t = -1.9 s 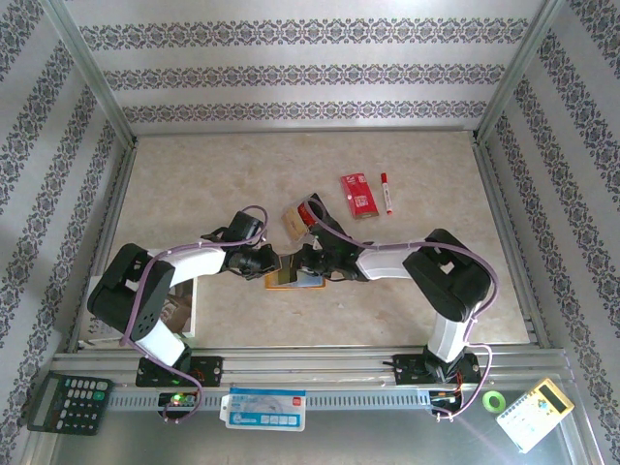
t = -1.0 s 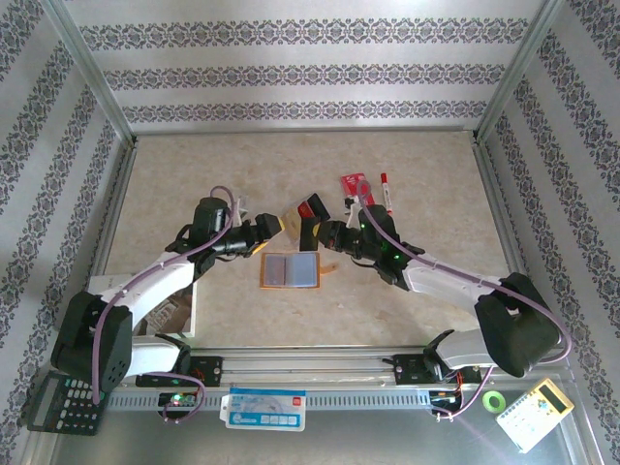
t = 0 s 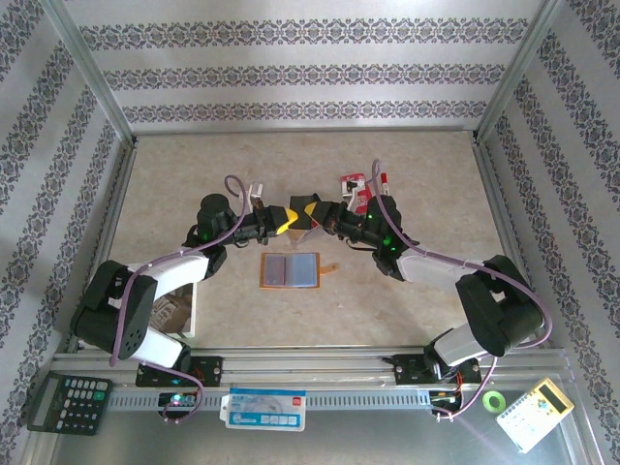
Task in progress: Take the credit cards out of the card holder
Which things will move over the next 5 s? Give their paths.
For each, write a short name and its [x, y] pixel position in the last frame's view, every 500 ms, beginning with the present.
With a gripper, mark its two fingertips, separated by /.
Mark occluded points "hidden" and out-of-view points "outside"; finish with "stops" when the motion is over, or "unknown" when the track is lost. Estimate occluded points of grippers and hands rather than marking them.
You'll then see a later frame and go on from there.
black credit card: [301, 212] [311, 207] [329, 193] [326, 197] [319, 203] stops
robot's left gripper: [297, 213]/[297, 213] [264, 227]/[270, 218] [224, 238]/[246, 223] [220, 240]/[246, 225] [222, 240]/[247, 226] [223, 241]/[248, 226] [221, 243]/[245, 227] [219, 244]/[243, 226] [212, 243]/[237, 225] [208, 244]/[233, 226] [221, 252]/[242, 239]
robot's right gripper: [306, 208]/[306, 208] [316, 202]/[316, 202] [332, 186]/[332, 186] [327, 188]/[327, 188] [321, 190]/[322, 189] [318, 195]/[326, 194] [311, 218]/[327, 217] [286, 258]/[302, 258] [273, 262]/[297, 258] [280, 268]/[304, 262] [288, 267]/[306, 262]

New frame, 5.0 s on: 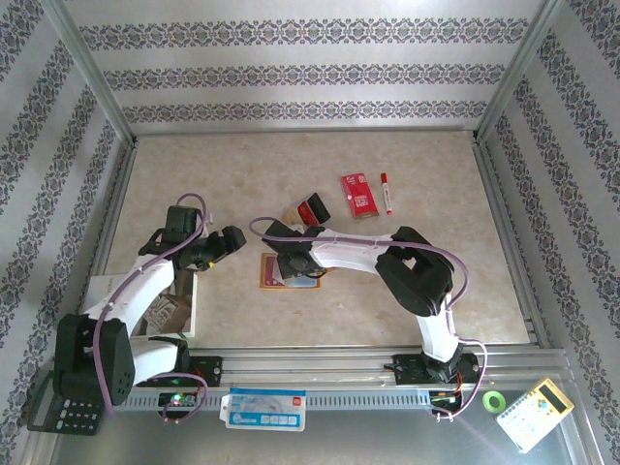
robot's left gripper: [221, 252]/[242, 239] [246, 259]/[256, 253] [266, 271]/[271, 268] [274, 272]/[277, 269] [279, 267]/[285, 263] [293, 265]/[305, 257] [291, 265]/[304, 257] [251, 246]/[267, 235] [259, 255]/[268, 250] [267, 260]/[272, 257] [265, 263]/[269, 260]
robot's right gripper: [288, 267]/[306, 262] [290, 266]/[305, 262] [290, 266]/[305, 262] [290, 265]/[305, 262] [295, 244]/[312, 243] [324, 234]/[341, 237] [323, 236]/[340, 239] [295, 246]/[308, 248] [282, 256]/[288, 258] [281, 260]/[285, 261] [281, 261]/[285, 262]

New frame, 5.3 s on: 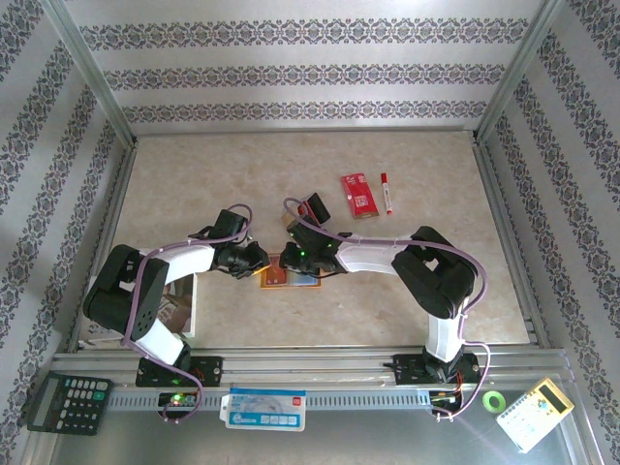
red credit card: [276, 270] [276, 270] [276, 270] [279, 269] [286, 268] [289, 259] [289, 245] [290, 232] [291, 230] stops
robot's left gripper: [265, 265]/[268, 263] [265, 265]/[267, 263] [265, 265]/[267, 263] [262, 264]/[271, 260] [261, 263]/[270, 259] [259, 262]/[273, 254] [273, 255]/[287, 241] [277, 244]/[287, 230] [284, 225]/[284, 225] [280, 220]/[280, 220] [261, 236]/[269, 225]
robot's right gripper: [282, 262]/[286, 264] [285, 263]/[288, 265] [282, 263]/[285, 264] [286, 262]/[287, 262] [294, 261]/[294, 262] [304, 255]/[304, 255] [303, 244]/[303, 244] [301, 225]/[301, 225] [298, 225]/[298, 225] [288, 220]/[289, 222] [300, 221]/[300, 221]

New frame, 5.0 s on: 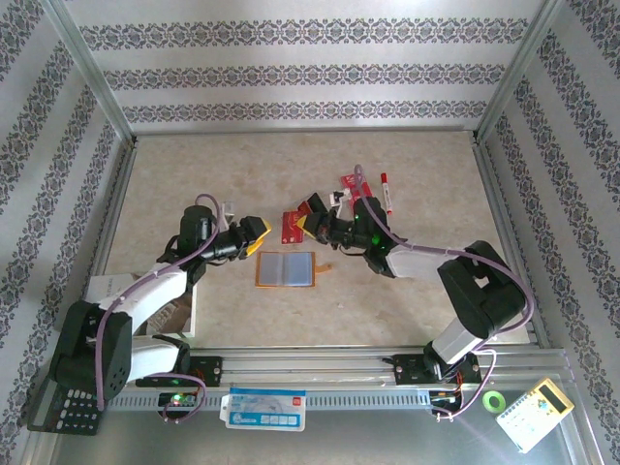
red credit card: [293, 227] [318, 202] [315, 204] [312, 208] [310, 210] stops
robot's left gripper: [262, 236]/[269, 225] [241, 250]/[256, 234] [238, 252]/[257, 232] [238, 252]/[257, 232] [239, 252]/[257, 233] [252, 253]/[270, 239] [259, 266]/[274, 257] [261, 268]/[275, 260] [273, 267]/[283, 262] [233, 215]/[259, 202] [169, 207]/[205, 195]
robot's right gripper: [299, 221]/[299, 221] [321, 196]/[322, 196] [319, 196]/[319, 196] [312, 203]/[312, 203] [310, 204]/[317, 203] [314, 221]/[326, 221] [297, 256]/[310, 257] [297, 267]/[308, 268] [294, 265]/[304, 267] [334, 205]/[360, 210] [411, 194]/[449, 205]

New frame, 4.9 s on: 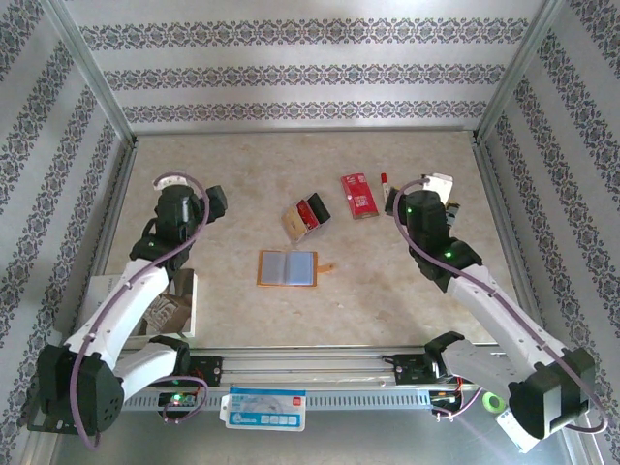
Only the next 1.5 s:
robot's left gripper: [177, 201]/[212, 188] [161, 227]/[198, 219] [176, 222]/[211, 222] [185, 217]/[218, 218]
robot's right gripper: [401, 188]/[439, 199] [428, 220]/[463, 230] [409, 217]/[444, 221] [404, 214]/[437, 216]

